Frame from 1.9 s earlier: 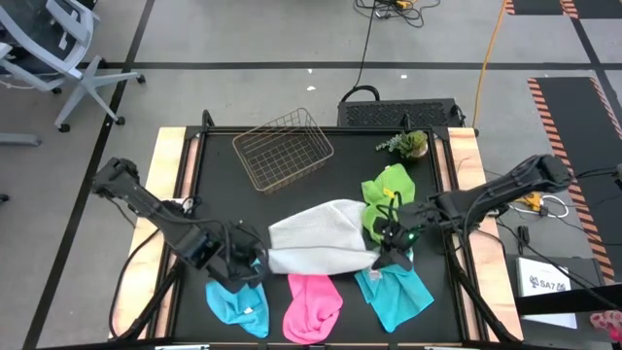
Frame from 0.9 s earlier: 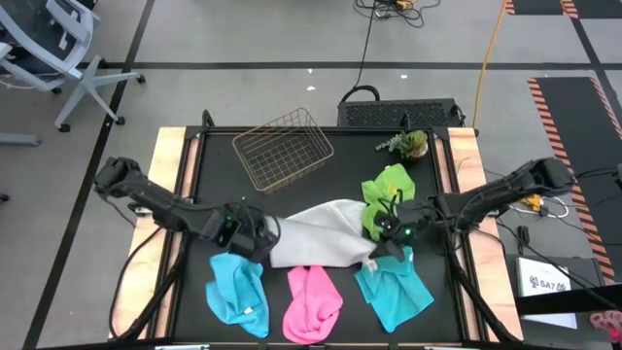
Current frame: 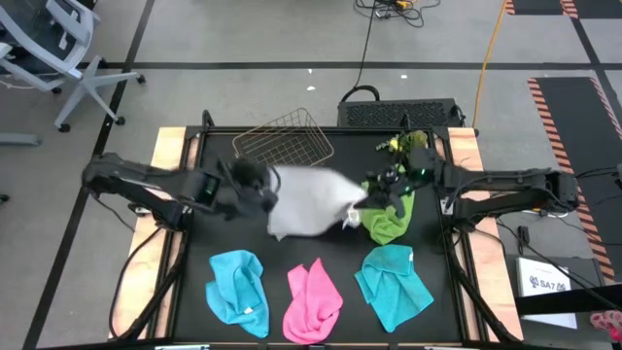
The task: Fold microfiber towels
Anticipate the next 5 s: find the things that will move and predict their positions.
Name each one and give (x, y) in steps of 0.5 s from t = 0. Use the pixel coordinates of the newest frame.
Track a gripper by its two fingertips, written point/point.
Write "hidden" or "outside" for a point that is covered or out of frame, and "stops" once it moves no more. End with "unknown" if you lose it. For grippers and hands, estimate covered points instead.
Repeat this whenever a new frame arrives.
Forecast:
white microfiber towel: (312, 200) (315, 165) (313, 163) (314, 158) (315, 170) (313, 192) (317, 218) (316, 220) (317, 218) (318, 214) (318, 212)
left gripper: (269, 172)/(269, 168) (250, 122)/(250, 119) (250, 122)/(250, 118) (248, 121)/(248, 117) (245, 136)/(245, 132) (246, 170)/(246, 166) (264, 233)/(264, 229) (268, 238)/(268, 234) (273, 214)/(273, 210) (274, 202)/(274, 198) (274, 200)/(274, 196)
right gripper: (366, 196)/(365, 193) (387, 151)/(386, 147) (384, 143)/(383, 139) (381, 132)/(380, 128) (379, 155)/(378, 151) (376, 193)/(375, 190) (368, 231)/(367, 227) (365, 231)/(364, 227) (367, 220)/(366, 216) (367, 205)/(366, 200) (367, 205)/(367, 196)

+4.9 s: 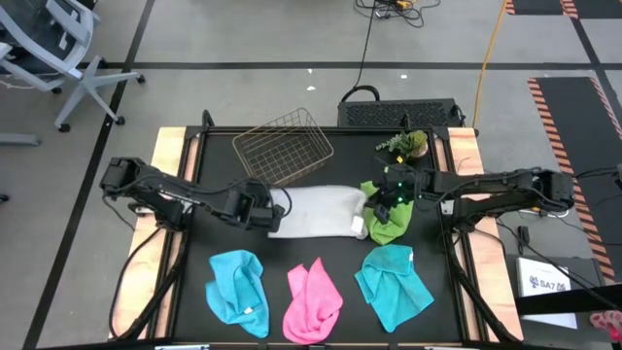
green microfiber towel: (388, 203) (388, 204) (397, 205) (405, 206) stops
teal microfiber towel: (394, 287) (394, 287) (394, 287) (394, 287) (394, 287) (394, 287) (411, 302) (415, 305) stops
right gripper: (366, 204)/(366, 196) (370, 209)/(370, 195) (380, 208)/(380, 196) (389, 207)/(389, 197) (388, 206)/(390, 198) (373, 243)/(376, 236) (386, 266)/(389, 260) (383, 259)/(385, 253) (338, 263)/(339, 253) (314, 270)/(314, 258) (313, 273)/(314, 264)

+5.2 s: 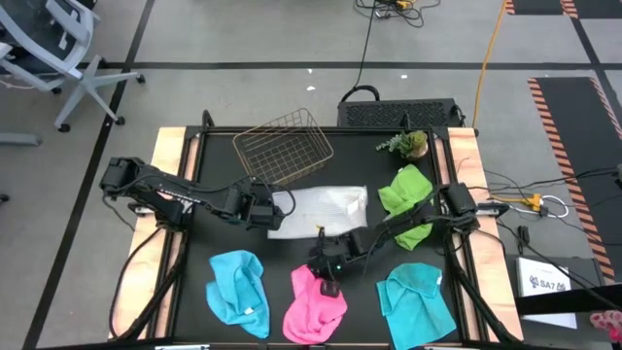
pink microfiber towel: (314, 306) (326, 306) (333, 305) stops
left gripper: (274, 200)/(274, 196) (274, 201)/(274, 194) (274, 202)/(274, 191) (275, 195)/(274, 181) (269, 181)/(267, 167) (256, 168)/(252, 156) (250, 155)/(246, 144) (244, 142)/(240, 133) (246, 144)/(242, 133) (263, 184)/(260, 171) (273, 211)/(272, 199)
right gripper: (314, 272)/(314, 267) (336, 270)/(336, 266) (350, 264)/(350, 256) (349, 251)/(349, 239) (348, 238)/(349, 225) (348, 225)/(350, 212) (348, 219)/(349, 206) (347, 212)/(349, 200) (345, 210)/(347, 197) (348, 222)/(350, 210) (355, 231)/(357, 218)

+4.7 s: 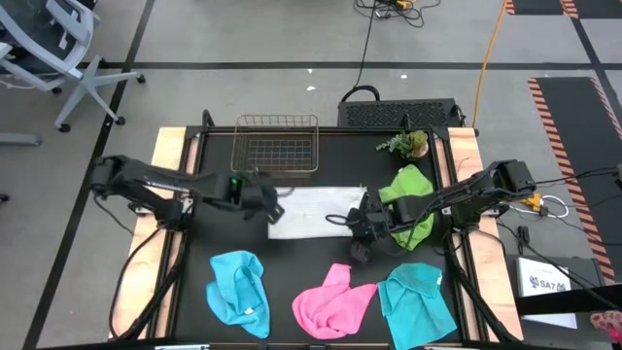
left gripper: (272, 207)/(270, 193) (274, 214)/(273, 203) (277, 221)/(275, 212) (278, 225)/(277, 218) stops
right gripper: (352, 230)/(354, 218) (358, 232)/(360, 219) (364, 233)/(366, 220) (366, 235)/(368, 223) (363, 233)/(365, 221) (361, 231)/(363, 220) (360, 230)/(362, 222) (360, 229)/(362, 223) (360, 227)/(362, 223) (362, 229)/(363, 225) (365, 231)/(366, 227)

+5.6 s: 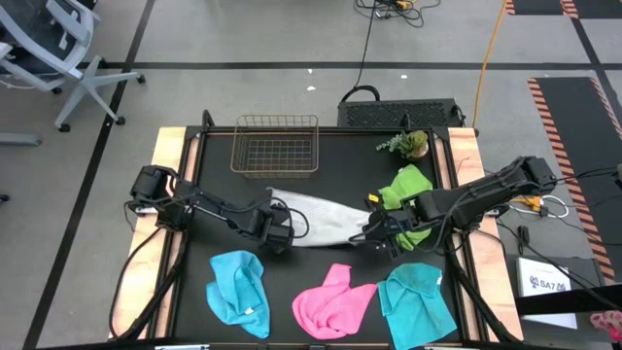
left gripper: (278, 224)/(277, 220) (278, 224)/(277, 220) (278, 224)/(277, 220) (278, 224)/(277, 220) (277, 225)/(277, 221) (276, 229)/(276, 225) (275, 232)/(275, 228) (280, 232)/(280, 227) (289, 229)/(289, 223) stops

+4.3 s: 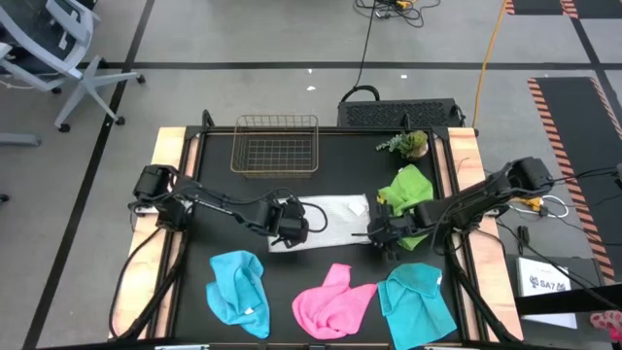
white microfiber towel: (317, 222) (317, 222) (317, 222) (314, 222) (309, 222) (305, 223) (303, 224) (301, 224) stops
left gripper: (294, 225)/(294, 219) (291, 226)/(291, 220) (288, 227)/(288, 221) (276, 232)/(277, 226) (250, 243)/(251, 235) (232, 252)/(235, 245) (221, 262)/(225, 256) (232, 252)/(235, 246) (249, 239)/(250, 232) (259, 230)/(260, 223) (261, 229)/(262, 222)
right gripper: (369, 237)/(370, 226) (366, 235)/(367, 226) (363, 233)/(364, 227) (353, 229)/(354, 224) (332, 221)/(333, 217) (313, 220)/(314, 216) (294, 225)/(295, 220) (301, 231)/(302, 224) (314, 239)/(316, 229) (324, 244)/(326, 233) (330, 248)/(332, 236)

